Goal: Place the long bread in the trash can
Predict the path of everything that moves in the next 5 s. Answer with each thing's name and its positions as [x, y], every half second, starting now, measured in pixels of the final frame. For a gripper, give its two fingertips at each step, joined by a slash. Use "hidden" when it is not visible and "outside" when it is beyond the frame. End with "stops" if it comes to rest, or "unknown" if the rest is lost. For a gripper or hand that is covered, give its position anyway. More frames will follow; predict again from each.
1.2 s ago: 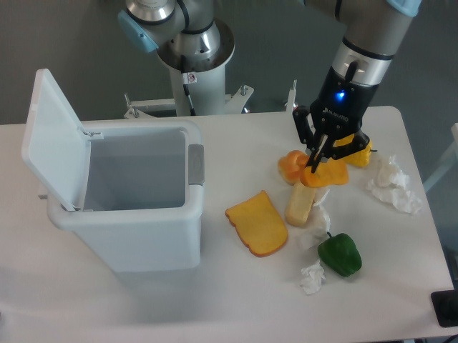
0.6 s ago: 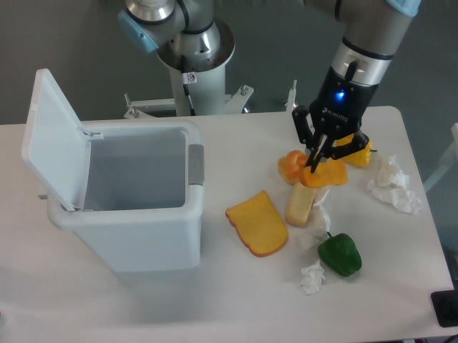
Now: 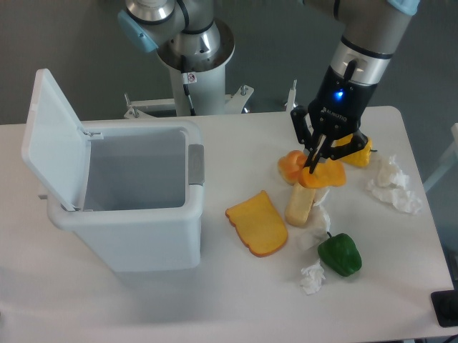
long orange bread: [323, 174] [317, 174] [311, 171] [288, 139] [258, 110] [222, 89] [183, 89] [154, 101] [127, 116] [125, 135] [124, 152]
gripper: [310, 169]/[307, 168] [312, 170]/[309, 169] [307, 157]/[303, 156] [291, 117]/[287, 115] [258, 67]/[253, 65] [220, 43]/[215, 40] [178, 44]/[174, 41] [143, 53]/[138, 50] [113, 81]/[109, 77] [107, 107]/[102, 103] [113, 132]/[107, 127]

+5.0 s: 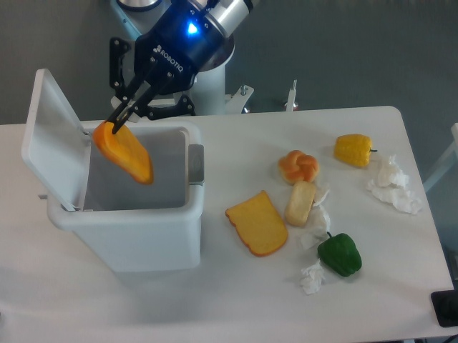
long orange bread: [124, 152] [128, 157] [131, 162] [133, 166] [135, 171] [139, 175] [141, 181] [145, 189] [164, 208] [170, 216] [170, 216]
gripper: [113, 132]/[107, 127] [118, 141]/[112, 137] [122, 150]/[117, 146] [126, 159]/[121, 155] [129, 165]/[123, 161] [131, 170]/[125, 165] [140, 177]/[133, 172] [143, 180]/[130, 170] [152, 182]/[128, 165] [200, 179]/[153, 146] [243, 167]/[192, 139]

